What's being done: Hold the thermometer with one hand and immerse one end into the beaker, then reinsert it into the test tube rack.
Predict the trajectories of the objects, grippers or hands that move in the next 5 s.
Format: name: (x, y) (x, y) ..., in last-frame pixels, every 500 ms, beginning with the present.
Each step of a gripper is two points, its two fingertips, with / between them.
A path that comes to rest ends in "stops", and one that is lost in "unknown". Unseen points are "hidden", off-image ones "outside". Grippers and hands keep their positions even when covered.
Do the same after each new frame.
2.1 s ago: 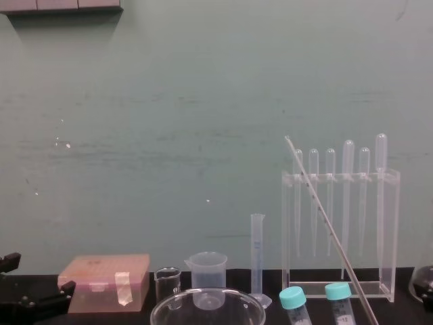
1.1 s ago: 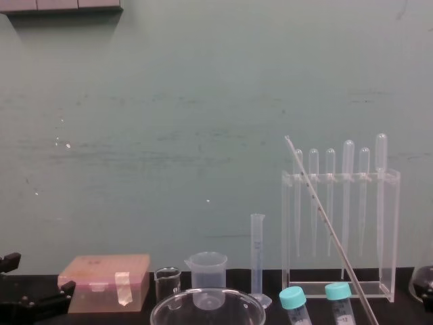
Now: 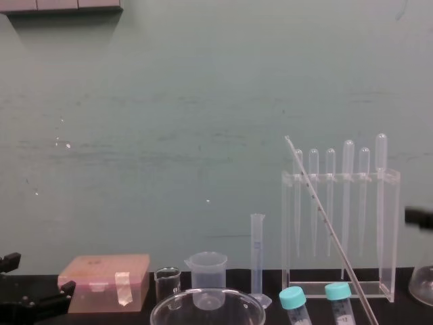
glass thermometer with red bulb: (349, 269) (349, 269) (349, 269) (349, 269) (349, 269) (350, 269) (351, 257) (360, 206) (362, 123) (291, 29) (179, 120)
right black gripper: (408, 215)/(432, 216) (351, 182)/(386, 180) (295, 195)/(332, 187) (282, 202)/(313, 193) (288, 200)/(308, 194) (294, 198)/(302, 194) (300, 182)/(304, 180) (322, 128)/(326, 127) (347, 70)/(352, 70) outside (149, 27)/(154, 26)

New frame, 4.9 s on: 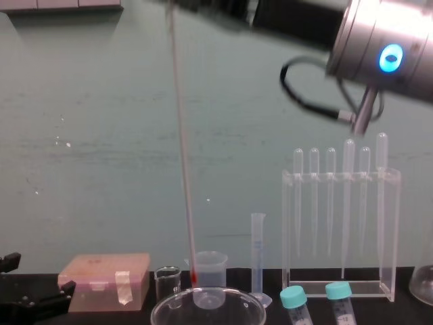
glass thermometer with red bulb: (179, 98) (179, 194) (189, 232) (192, 230) (194, 228) (193, 228) (191, 230) stops
right black gripper: (152, 0)/(157, 0) (141, 117)/(146, 115) (150, 158)/(156, 155) (154, 156)/(159, 153) (156, 154)/(161, 151) (155, 154)/(160, 151) (154, 156)/(159, 153) stops

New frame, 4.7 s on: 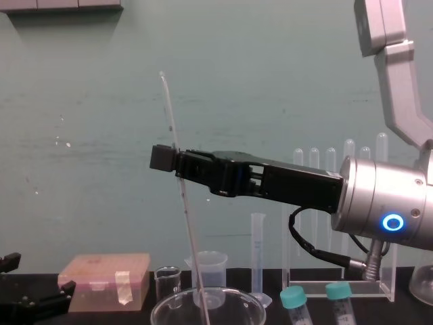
glass thermometer with red bulb: (191, 231) (191, 232) (190, 234) (190, 235) (191, 235) (196, 181) (201, 114) (254, 80) (377, 96) (392, 163) (379, 201)
right black gripper: (154, 157)/(159, 154) (153, 159)/(158, 157) (152, 161)/(157, 159) (152, 162)/(157, 160) (152, 163)/(158, 160) (161, 109)/(166, 107) (173, 41)/(177, 40) (229, 4)/(234, 4) (354, 16)/(359, 15) (363, 79)/(367, 77) (348, 124)/(352, 122)

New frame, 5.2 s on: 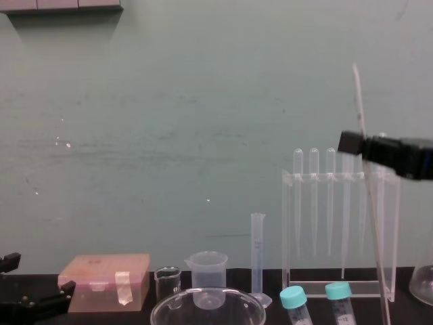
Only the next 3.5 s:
glass thermometer with red bulb: (374, 217) (378, 248) (377, 249) (348, 269) stops
right black gripper: (342, 142)/(346, 140) (338, 174)/(343, 171) (337, 176)/(343, 173) (326, 176)/(344, 170) (379, 189)/(399, 184) outside outside outside

